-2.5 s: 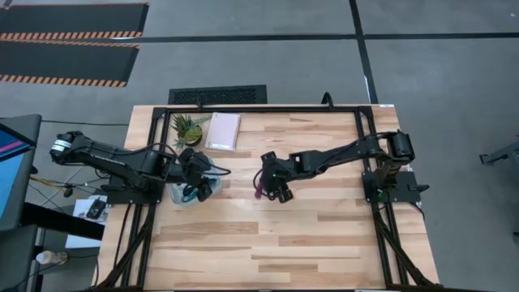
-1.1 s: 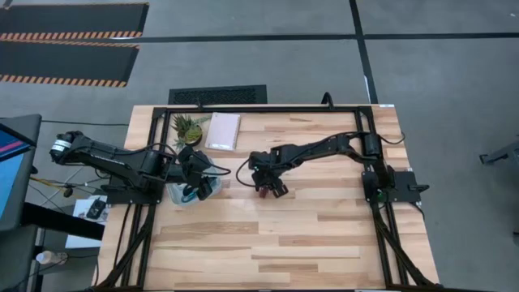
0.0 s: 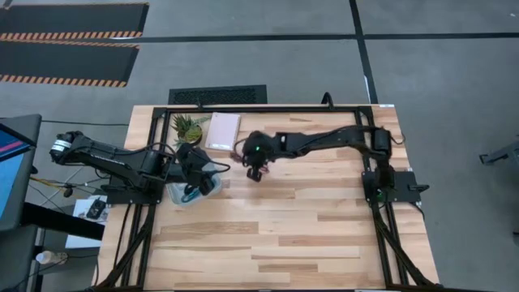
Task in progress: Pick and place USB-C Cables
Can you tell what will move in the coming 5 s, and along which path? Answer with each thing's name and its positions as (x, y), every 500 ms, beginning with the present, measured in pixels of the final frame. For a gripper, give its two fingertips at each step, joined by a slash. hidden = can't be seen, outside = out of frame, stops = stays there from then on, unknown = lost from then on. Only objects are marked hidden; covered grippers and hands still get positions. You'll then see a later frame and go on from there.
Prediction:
red coiled USB-C cable: (261, 164) (247, 133) (252, 137) (241, 158) (236, 160) (236, 158) (236, 152) (224, 149) (212, 154) (201, 160) (198, 169)
robot's left gripper: (210, 161)/(217, 170) (226, 154)/(231, 165) (239, 152)/(241, 167) (241, 148)/(242, 163) (249, 154)/(249, 169) (249, 158)/(249, 159) (247, 153)/(247, 154) (229, 152)/(229, 152) (207, 161)/(207, 161) (203, 165)/(203, 165) (194, 175)/(194, 175)
robot's right gripper: (245, 164)/(245, 163) (244, 130)/(244, 130) (256, 140)/(256, 140) (240, 156)/(240, 156) (235, 160)/(235, 159) (235, 157)/(235, 156) (243, 158)/(243, 144) (271, 142)/(275, 126) (274, 145)/(278, 131) (270, 150)/(274, 136) (272, 151)/(276, 138)

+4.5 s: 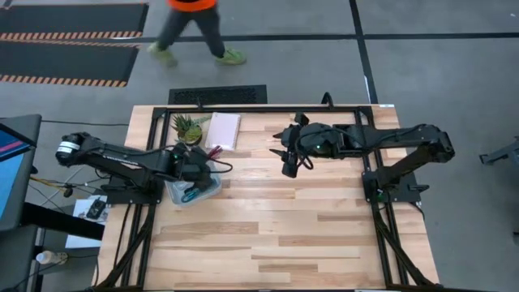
red coiled USB-C cable: (201, 160) (198, 169) (197, 172) (196, 173) (196, 177) (197, 181) (199, 185) (200, 185) (200, 185) (200, 185) hidden
robot's left gripper: (203, 165)/(203, 165) (194, 175)/(194, 175) (193, 180)/(193, 180) (191, 180)/(191, 180) (191, 184)/(191, 184) (193, 188)/(193, 188) (190, 190)/(190, 190) (190, 187)/(192, 191) (190, 184)/(193, 190) (193, 183)/(197, 190) (185, 180)/(189, 186)
robot's right gripper: (270, 150)/(274, 136) (272, 151)/(276, 138) (275, 153)/(279, 141) (277, 153)/(281, 142) (278, 157)/(282, 145) (278, 157)/(282, 145) (278, 157)/(282, 145) (278, 158)/(282, 147) (279, 158)/(282, 147) (278, 156)/(281, 145) (277, 149)/(282, 138)

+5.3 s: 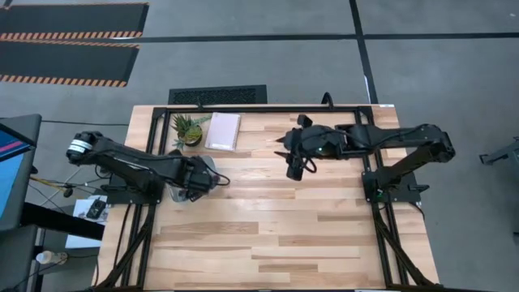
robot's left gripper: (187, 172)/(191, 178) (187, 154)/(191, 160) (179, 143)/(182, 149) (191, 155)/(194, 161) (182, 147)/(184, 153) (191, 157)/(193, 162) (196, 163)/(198, 168) (197, 165)/(199, 170) (195, 162)/(198, 167) (192, 167)/(191, 175) (193, 176)/(191, 184)
robot's right gripper: (275, 152)/(278, 140) (298, 138)/(301, 125) (320, 146)/(322, 134) (329, 144)/(331, 135) (328, 150)/(330, 141) (322, 155)/(323, 146) (318, 160)/(319, 153) (318, 158)/(320, 151) (317, 159)/(319, 152) (340, 160)/(336, 150) (338, 154)/(337, 146)

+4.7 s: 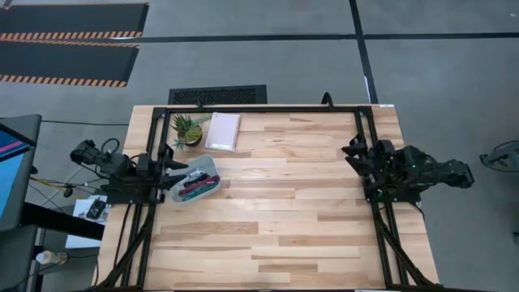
robot's left gripper: (188, 167)/(187, 175) (198, 181)/(197, 189) (200, 182)/(198, 190) (200, 186)/(198, 194) stops
robot's right gripper: (346, 158)/(342, 148) (331, 159)/(330, 151) (325, 165)/(325, 157) (324, 172)/(323, 164) (324, 173)/(323, 164) (323, 169)/(323, 160) (323, 163)/(324, 154) stops

